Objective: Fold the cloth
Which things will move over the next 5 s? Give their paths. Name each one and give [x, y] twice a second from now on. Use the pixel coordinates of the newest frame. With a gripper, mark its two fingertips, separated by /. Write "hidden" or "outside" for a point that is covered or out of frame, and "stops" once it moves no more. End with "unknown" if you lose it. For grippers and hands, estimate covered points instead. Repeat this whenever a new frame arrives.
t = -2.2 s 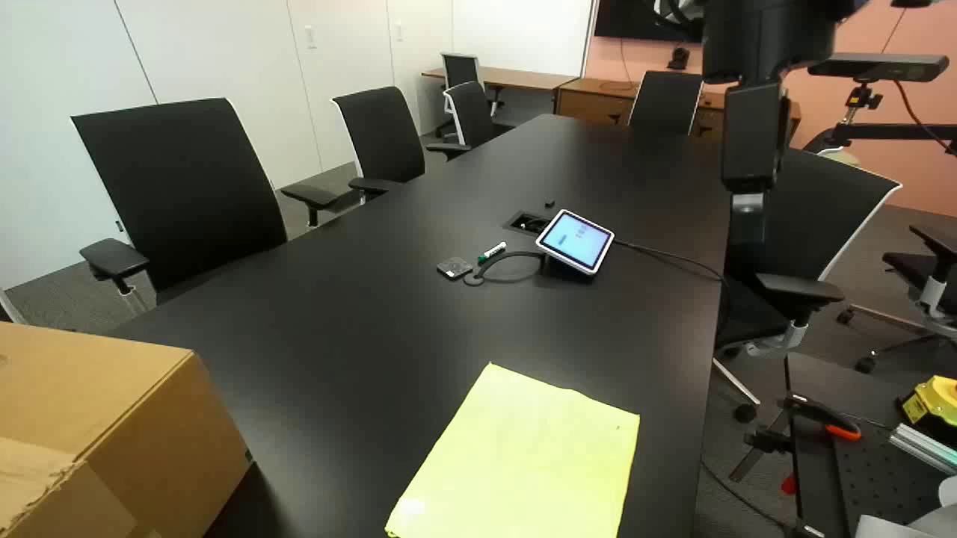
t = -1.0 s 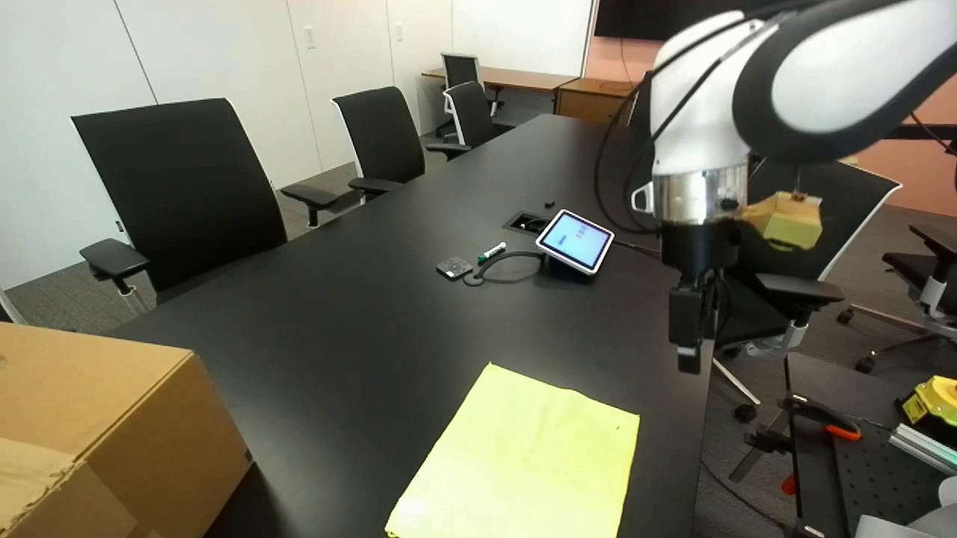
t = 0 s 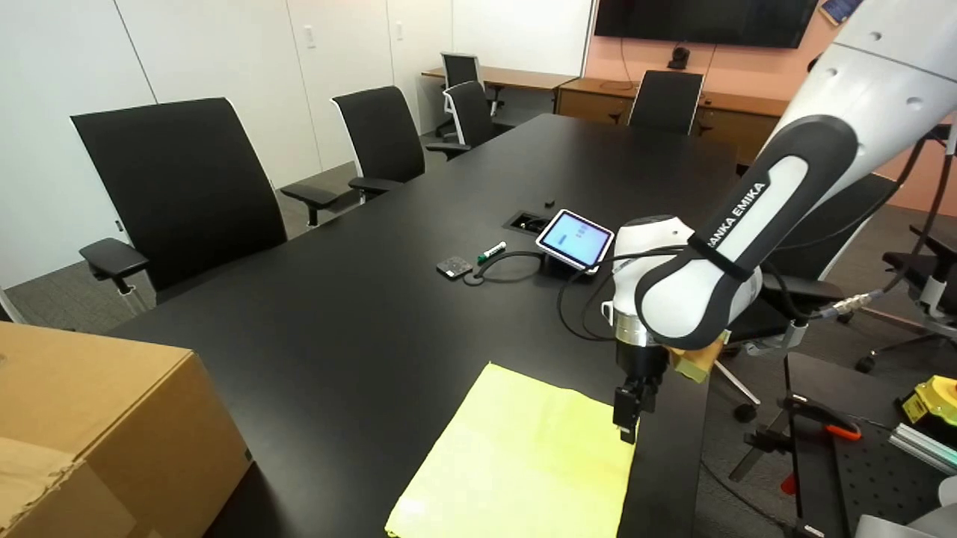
yellow cloth: [528, 474] [528, 474] [528, 474] [528, 474] [528, 474] [528, 474] [529, 474] [528, 474] [524, 475] [515, 474] [501, 471]
gripper: [647, 410]/[630, 439] [631, 410]/[611, 437] [631, 406]/[613, 433] [621, 403]/[603, 429] [621, 404]/[607, 432] [618, 408]/[608, 438] [613, 417]/[608, 433] [610, 421]/[610, 422] [596, 426]/[595, 427] [558, 428]/[557, 429] [518, 395]/[517, 395]

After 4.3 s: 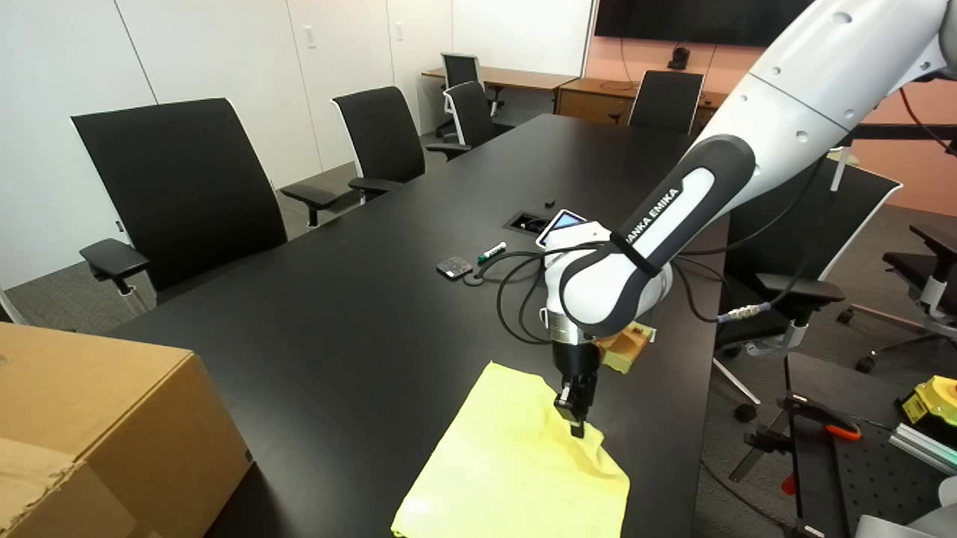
yellow cloth: [522, 475] [507, 473] [493, 470] [481, 468] stops
gripper: [579, 432]/[579, 434] [534, 409]/[533, 409] [501, 384]/[499, 384] [491, 375]/[476, 375] [505, 404]/[466, 412] [544, 461]/[505, 499] [566, 512]/outside outside [561, 530]/outside [566, 524]/outside [566, 510]/outside

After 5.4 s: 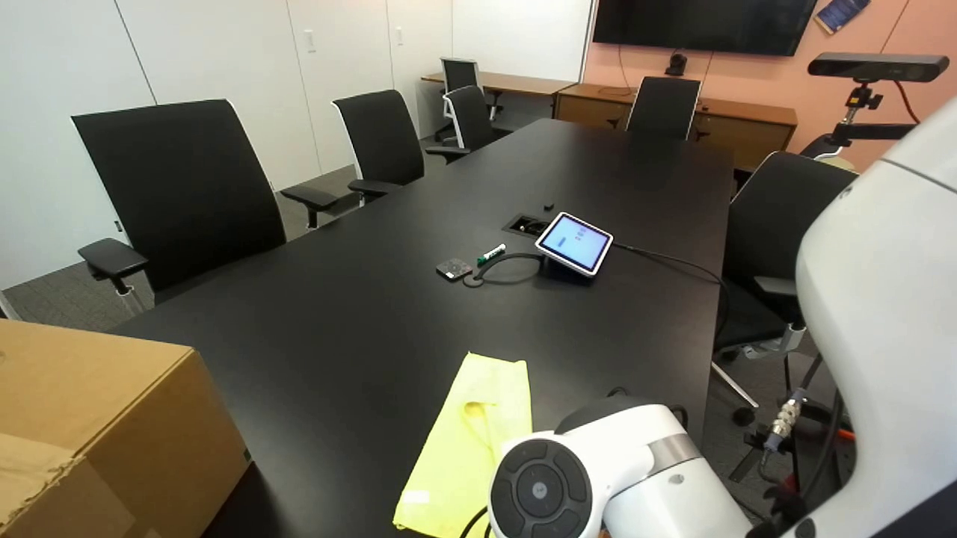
gripper: [567, 511]/outside [561, 511]/outside [545, 491]/outside [551, 498]/outside [555, 510]/outside [554, 505]/outside [553, 503]/outside [547, 509]/outside [549, 506]/outside [544, 517]/[536, 535] [536, 519]/[534, 524]

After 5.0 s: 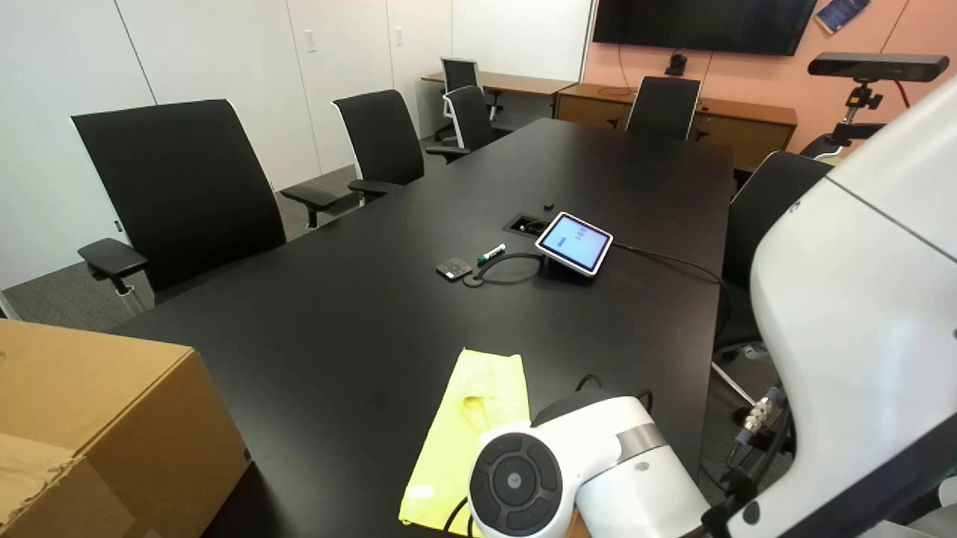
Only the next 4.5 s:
yellow cloth: [481, 462] [477, 458] [470, 452] [461, 446] stops
gripper: [536, 519]/[534, 524] [511, 494]/[509, 499] [471, 475]/[468, 479] [440, 462]/[438, 465] [418, 468]/[413, 475] [416, 452]/[386, 489] [463, 403]/[420, 447] [535, 364]/[498, 406] [634, 315]/[618, 357] [718, 259]/[722, 295]

